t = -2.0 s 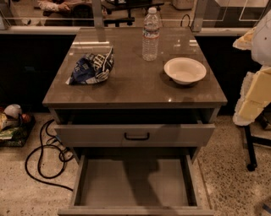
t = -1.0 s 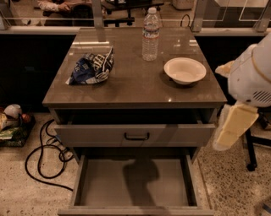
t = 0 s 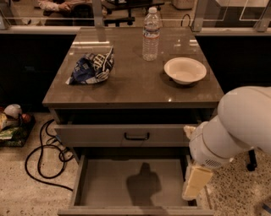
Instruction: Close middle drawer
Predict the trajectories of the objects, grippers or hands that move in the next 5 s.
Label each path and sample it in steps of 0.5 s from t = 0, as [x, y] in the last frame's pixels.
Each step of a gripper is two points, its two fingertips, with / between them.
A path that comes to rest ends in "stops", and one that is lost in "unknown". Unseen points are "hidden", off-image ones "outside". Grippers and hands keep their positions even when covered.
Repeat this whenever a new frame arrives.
robot gripper: [185, 128]/[188, 197] [182, 143]/[185, 212] [185, 152]/[188, 214] [188, 171]/[190, 214] [185, 182]/[187, 214] [180, 188]/[182, 214] [178, 189]/[180, 214] [175, 187]/[177, 214] [170, 184]/[174, 214] outside outside

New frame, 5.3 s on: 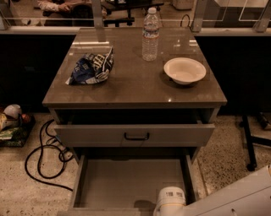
gray drawer with black handle: [135, 186] [135, 191] [135, 193] [135, 193] [135, 188] [135, 185] [135, 182] [135, 179] [136, 175] [135, 169] [135, 167]
robot gripper: outside outside outside outside [165, 211]/[166, 214] [165, 207]/[166, 214] [165, 204]/[166, 214] [164, 199]/[165, 211] [165, 191]/[165, 202] [165, 185]/[165, 199] [164, 181]/[164, 194]

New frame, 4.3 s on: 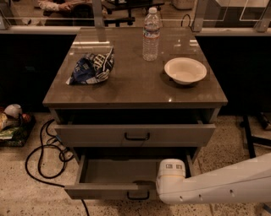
gray drawer with black handle: [135, 170] [135, 168] [135, 164] [135, 161] stops
robot gripper: [165, 187]/[165, 200] [164, 182]/[164, 196] [164, 177]/[164, 192] [164, 173]/[164, 189] [164, 172]/[164, 189] [165, 172]/[165, 189] [169, 171]/[170, 198] [173, 169]/[174, 204] [174, 167]/[175, 199] [175, 165]/[176, 195] [175, 167]/[175, 192]

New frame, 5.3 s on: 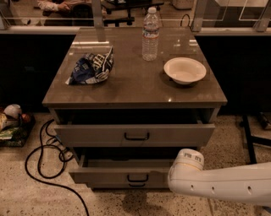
gray drawer with black handle: [135, 160] [135, 160] [135, 160] [135, 159] [135, 158] [136, 155] [136, 153] [136, 152] stops
robot gripper: [174, 169]/[175, 191] [171, 173]/[171, 191] [164, 177]/[164, 190] [163, 175]/[163, 185] [161, 173]/[161, 181] [162, 167]/[162, 175] [162, 164]/[162, 172] [161, 162]/[161, 170] [160, 159]/[160, 167] stops

